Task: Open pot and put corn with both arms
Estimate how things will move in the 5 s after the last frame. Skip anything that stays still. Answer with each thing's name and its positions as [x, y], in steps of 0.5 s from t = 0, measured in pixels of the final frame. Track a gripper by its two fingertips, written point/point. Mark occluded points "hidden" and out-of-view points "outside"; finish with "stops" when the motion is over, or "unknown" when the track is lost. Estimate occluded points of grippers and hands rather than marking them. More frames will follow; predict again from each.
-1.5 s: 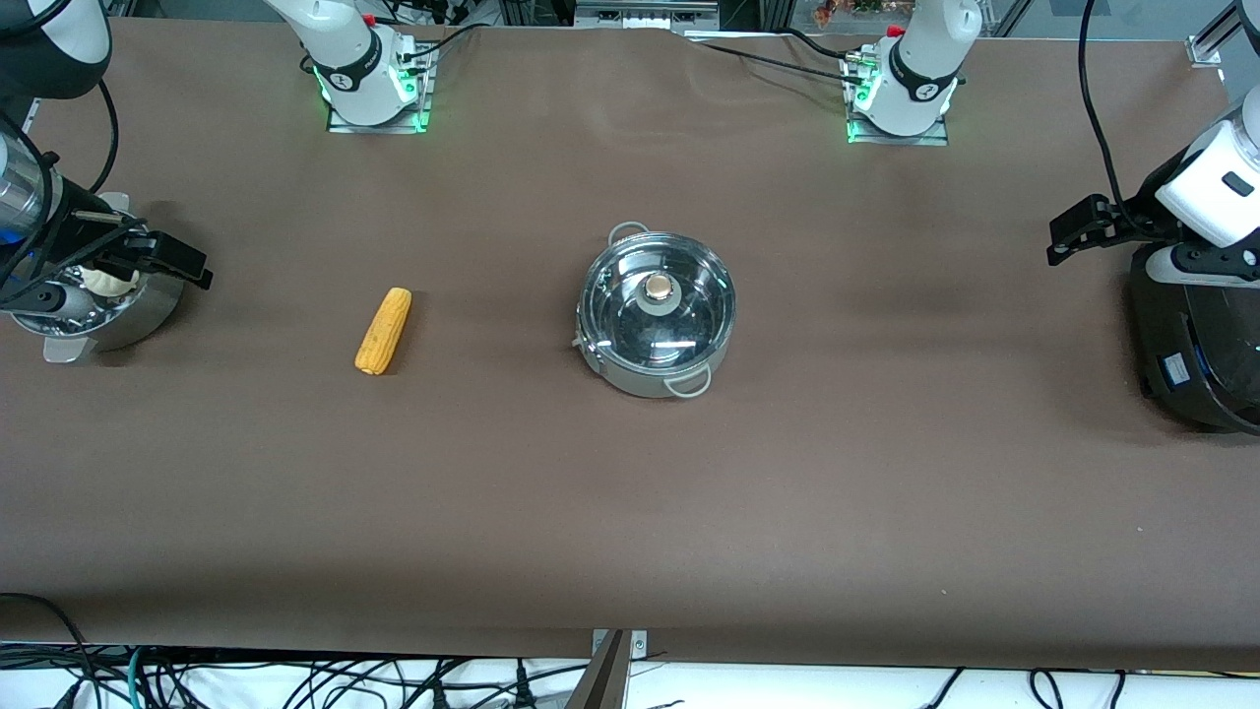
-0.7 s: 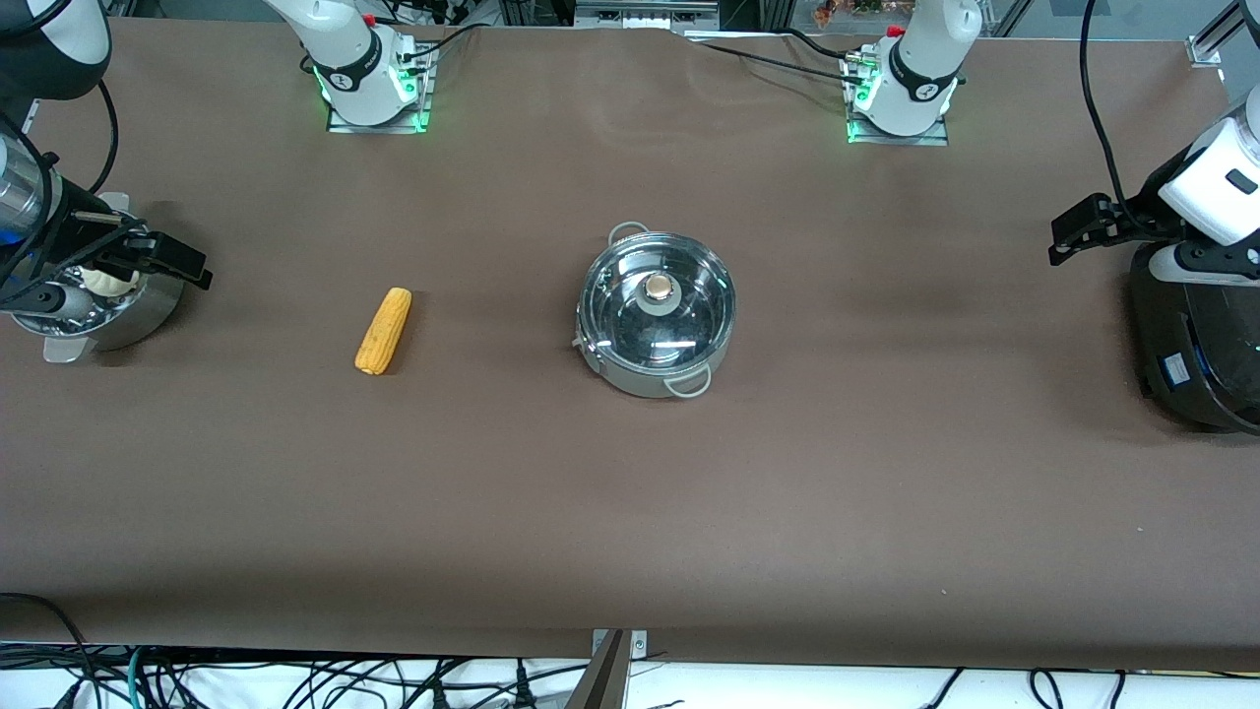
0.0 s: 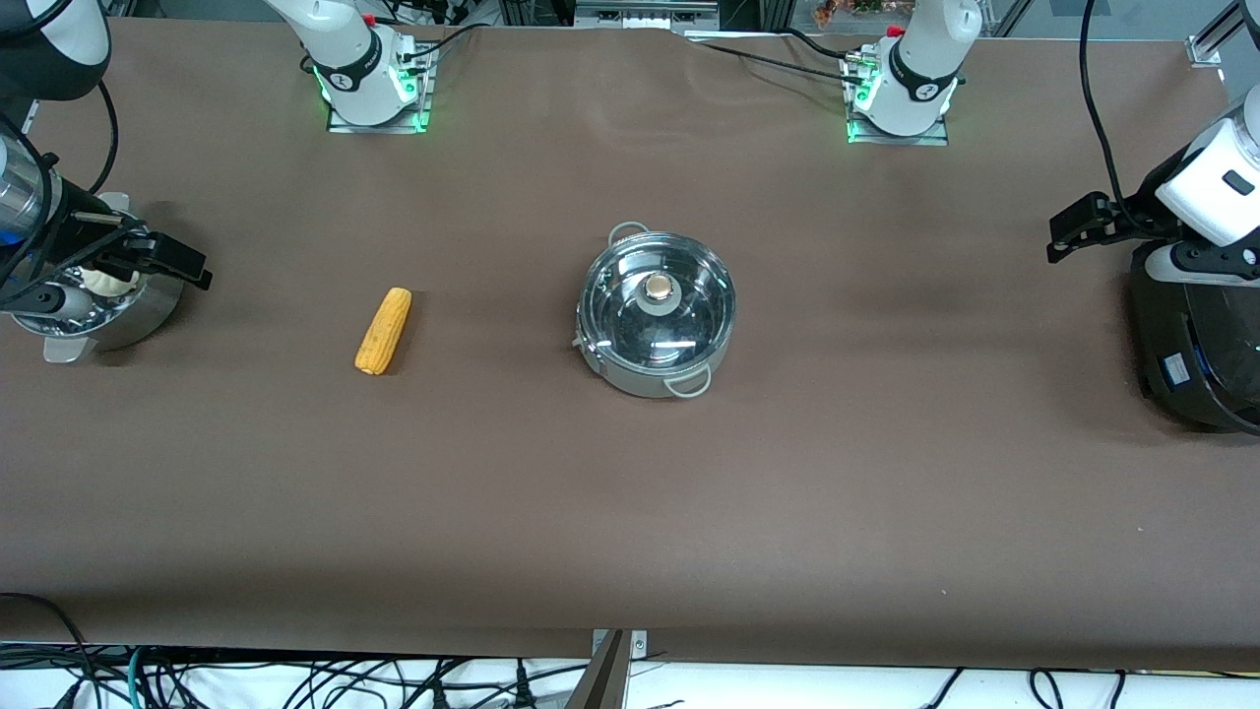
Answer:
glass pot lid with knob: [658, 299] [658, 299] [658, 299] [658, 299] [658, 299] [658, 299] [658, 299] [656, 299] [661, 301] [752, 317] [868, 351]
robot's left gripper: [1052, 254]/[1132, 259] [1047, 251]/[1126, 257] [986, 236]/[1064, 249] [818, 243]/[888, 258] [681, 277]/[745, 292] [628, 285]/[686, 295] [626, 287]/[681, 297] [638, 290]/[668, 295] [643, 284]/[673, 289] [748, 298]/[783, 303] [894, 345]/[929, 355]
robot's right gripper: [135, 275]/[205, 282] [135, 275]/[205, 283] [135, 275]/[205, 283] [135, 276]/[205, 284] [135, 276]/[205, 284] [135, 276]/[206, 284] [136, 277]/[206, 285] [136, 277]/[207, 285] [137, 278]/[208, 286] [138, 279]/[208, 287] [158, 288]/[226, 295]

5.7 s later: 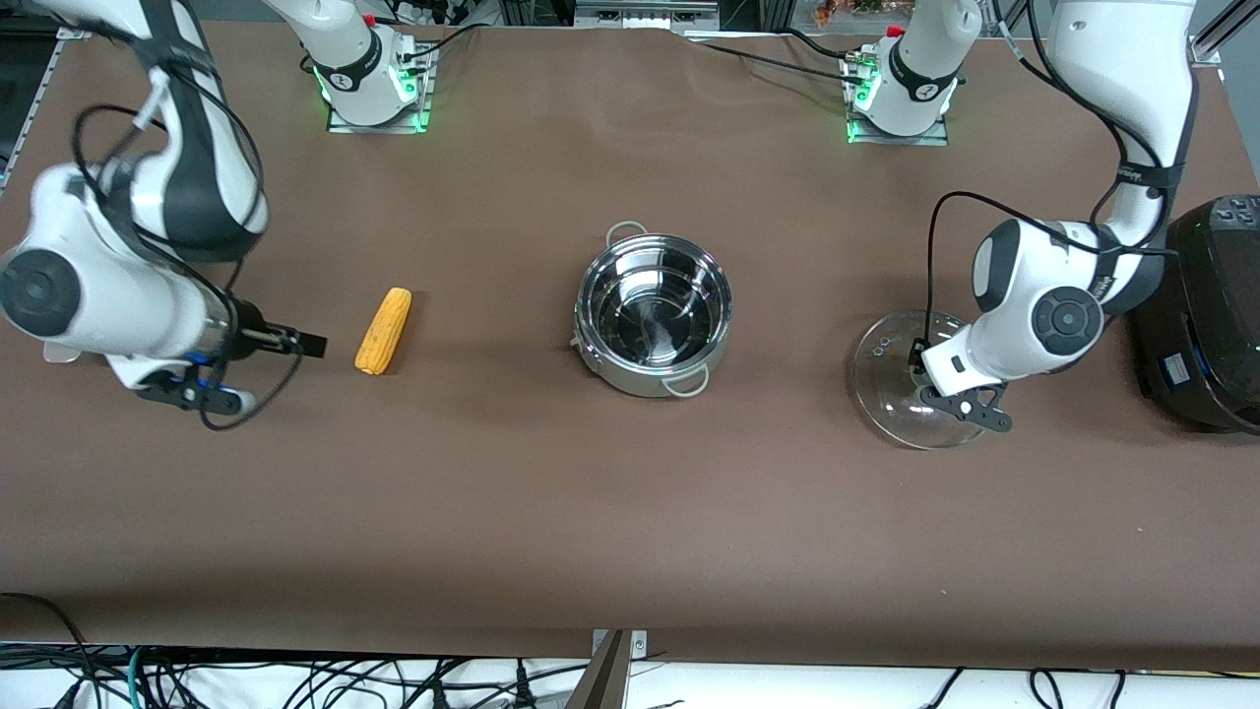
yellow corn cob: [384, 331] [384, 331] [384, 331] [384, 331] [384, 331] [385, 332] [392, 332] [405, 329] [498, 315] [616, 305] [652, 309]
robot's left gripper: [919, 367]/[947, 378] [908, 359]/[936, 370] [916, 360]/[970, 380] [974, 322]/[1041, 347] [1021, 289]/[1101, 306] [1063, 245]/[1144, 252] stops
robot's right gripper: [261, 335]/[320, 347] [296, 353]/[347, 374] [352, 345]/[401, 365] [357, 334]/[403, 353] [362, 328]/[406, 346] [365, 325]/[405, 341] [376, 329]/[397, 338] [389, 330]/[408, 336] [488, 318]/[511, 319] [612, 301]/[635, 298] [644, 311]/[666, 309]

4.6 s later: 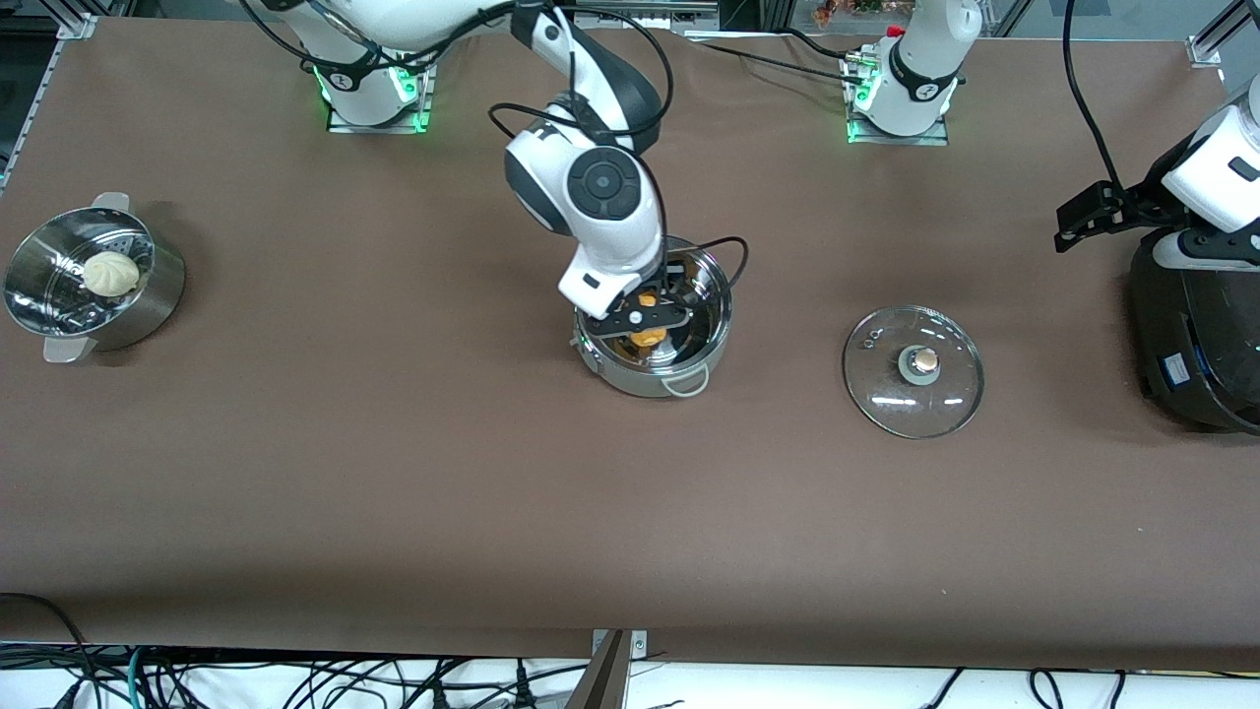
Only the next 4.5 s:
robot's right gripper: [628, 300]/[650, 297] [646, 312]/[668, 310] [651, 320]/[672, 318] [653, 324]/[673, 323] [644, 328]/[683, 324] [637, 333]/[692, 329] [591, 334]/[651, 333] [489, 352]/[552, 354] [354, 345]/[418, 358] [218, 308]/[281, 326]

